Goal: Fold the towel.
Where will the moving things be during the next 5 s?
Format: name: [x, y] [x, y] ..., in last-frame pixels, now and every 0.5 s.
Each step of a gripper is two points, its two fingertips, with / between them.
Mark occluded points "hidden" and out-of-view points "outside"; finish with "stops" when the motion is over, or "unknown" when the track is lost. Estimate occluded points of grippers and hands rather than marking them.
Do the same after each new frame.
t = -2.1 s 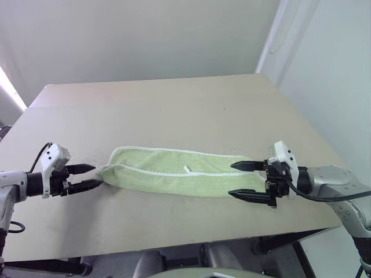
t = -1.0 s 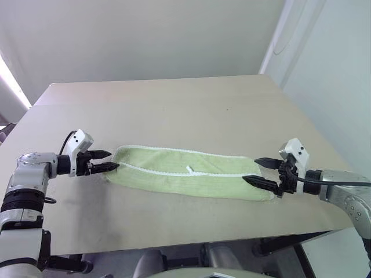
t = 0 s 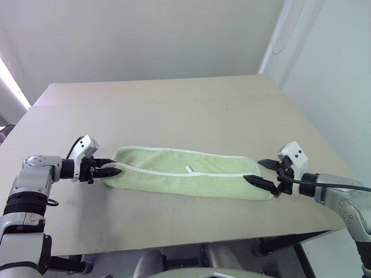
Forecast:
light green towel: [185, 173] [185, 173] [185, 173] [185, 173] [186, 146] [183, 105] [178, 126] [173, 167] [175, 175] [177, 172] [177, 172]
left gripper: [115, 161]/[122, 171] [118, 166]/[122, 169] [118, 166]/[121, 169] [117, 166]/[120, 168] [113, 123]/[115, 125] [106, 78]/[108, 79] [102, 114]/[105, 116] [94, 164]/[97, 166] [100, 163]/[103, 164] [109, 154]/[112, 155] [107, 140]/[116, 145]
right gripper: [257, 162]/[243, 176] [259, 161]/[244, 175] [257, 169]/[243, 182] [257, 173]/[249, 179] [260, 133]/[256, 135] [262, 84]/[259, 85] [256, 113]/[252, 115] [254, 170]/[250, 172] [251, 171]/[248, 173] [246, 161]/[242, 162] [252, 160]/[248, 159]

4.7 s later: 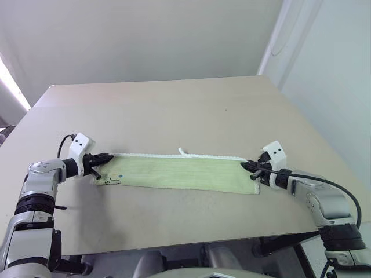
light green towel: [177, 172] [177, 172] [175, 172] [172, 173] [171, 173] [171, 172] [198, 167] [194, 170] [188, 171] [184, 172] [184, 172]
left gripper: [111, 155]/[114, 156] [104, 130]/[116, 138] [115, 123]/[129, 137] [140, 136]/[148, 153] [145, 149]/[149, 169] [145, 154]/[149, 175] [144, 145]/[149, 166] [143, 145]/[148, 164] [143, 146]/[148, 166] [141, 148]/[147, 167] [140, 148]/[146, 167]
right gripper: [244, 162]/[240, 163] [257, 159]/[253, 157] [263, 174]/[259, 167] [255, 195]/[251, 183] [249, 190]/[242, 173] [249, 180]/[243, 171] [277, 162]/[274, 159] [246, 155]/[243, 155] [215, 166]/[212, 167] [194, 181]/[190, 183] [214, 155]/[201, 164]

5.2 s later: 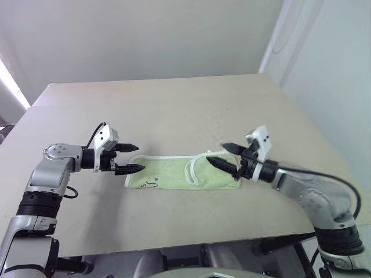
light green towel: [183, 172] [183, 172] [183, 172] [183, 172] [185, 172] [182, 172] [174, 171] [169, 167] [187, 167] [193, 170] [198, 172]
left gripper: [139, 148]/[146, 167] [129, 157]/[137, 170] [118, 165]/[128, 174] [129, 171]/[139, 173] [136, 173]/[146, 173] [135, 178]/[139, 178] [128, 177]/[130, 176] [126, 155]/[129, 155] [166, 147]/[169, 147] [192, 165]/[194, 165] [213, 174]/[215, 174]
right gripper: [222, 145]/[206, 157] [217, 140]/[202, 152] [212, 136]/[199, 148] [211, 142]/[199, 151] [213, 141]/[199, 147] [212, 144]/[198, 148] [213, 145]/[200, 149] [213, 145]/[201, 152] [217, 145]/[203, 152] [233, 147]/[218, 160] [239, 158]/[225, 181]

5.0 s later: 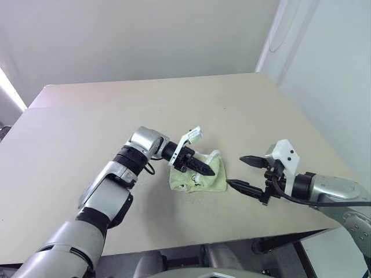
light green towel: [198, 172] [199, 172] [198, 172] [202, 172] [202, 173] [199, 172] [198, 172] [197, 172] [198, 171] [205, 133] [242, 127]
left gripper: [213, 174]/[215, 174] [214, 173]/[217, 173] [188, 133]/[191, 148] [192, 156]/[194, 175] [194, 164]/[196, 182] [170, 153]/[173, 171] [151, 150]/[154, 170] [150, 155]/[153, 176] [148, 160]/[152, 180] [148, 156]/[152, 174] [150, 156]/[154, 175]
right gripper: [239, 158]/[225, 181] [242, 162]/[228, 183] [223, 140]/[208, 158] [207, 158]/[193, 173] [208, 163]/[194, 180] [204, 164]/[195, 188] [204, 166]/[198, 192] [201, 170]/[198, 188] [202, 177]/[202, 184] [210, 127]/[208, 131] [247, 127]/[245, 132]

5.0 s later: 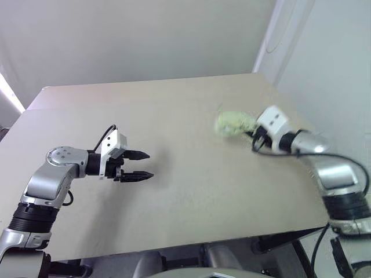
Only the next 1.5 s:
light green towel: [242, 127] [228, 157] stops
left gripper: [150, 156]/[154, 175] [152, 151]/[157, 170] [152, 146]/[157, 163] [150, 145]/[155, 163]
right gripper: [247, 127]/[245, 132] [228, 160]/[225, 165] [230, 156]/[223, 170] [232, 123]/[219, 133]

